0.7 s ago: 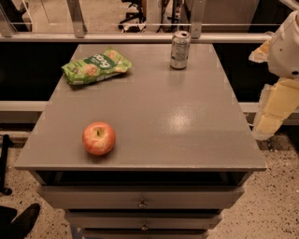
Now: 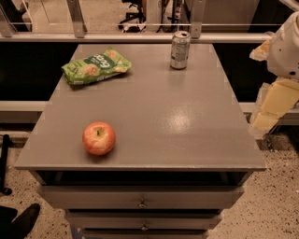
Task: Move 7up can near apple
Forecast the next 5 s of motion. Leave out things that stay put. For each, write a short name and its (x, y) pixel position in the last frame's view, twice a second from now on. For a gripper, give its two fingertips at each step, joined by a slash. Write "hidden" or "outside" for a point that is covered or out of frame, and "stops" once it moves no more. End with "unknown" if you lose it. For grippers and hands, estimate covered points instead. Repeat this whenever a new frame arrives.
silver 7up can: (180, 50) (180, 50) (180, 50) (180, 50) (180, 50) (180, 50) (180, 50) (179, 49) (178, 49) (171, 51) (164, 61)
robot gripper with yellow fingers: (255, 135)/(251, 56) (236, 117)/(242, 50) (216, 99)/(233, 43) (198, 84)/(221, 39) (181, 74)/(201, 37) (174, 65)/(190, 36) (171, 57)/(185, 35) (169, 53)/(179, 38) (168, 49)/(173, 41) (161, 53)/(166, 43) (154, 63)/(160, 52)

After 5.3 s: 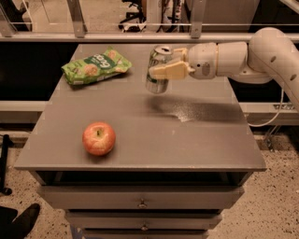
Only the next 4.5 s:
silver 7up can: (159, 70) (150, 81) (141, 91) (133, 102) (125, 109) (121, 115) (124, 120) stops
robot gripper with yellow fingers: (149, 72)/(155, 60) (141, 86)/(146, 71) (132, 98)/(137, 81) (123, 109)/(129, 90) (115, 117)/(121, 97) (111, 124)/(116, 100) (112, 131)/(114, 95) (134, 142)/(135, 85) (164, 132)/(164, 77) (192, 112)/(198, 58)

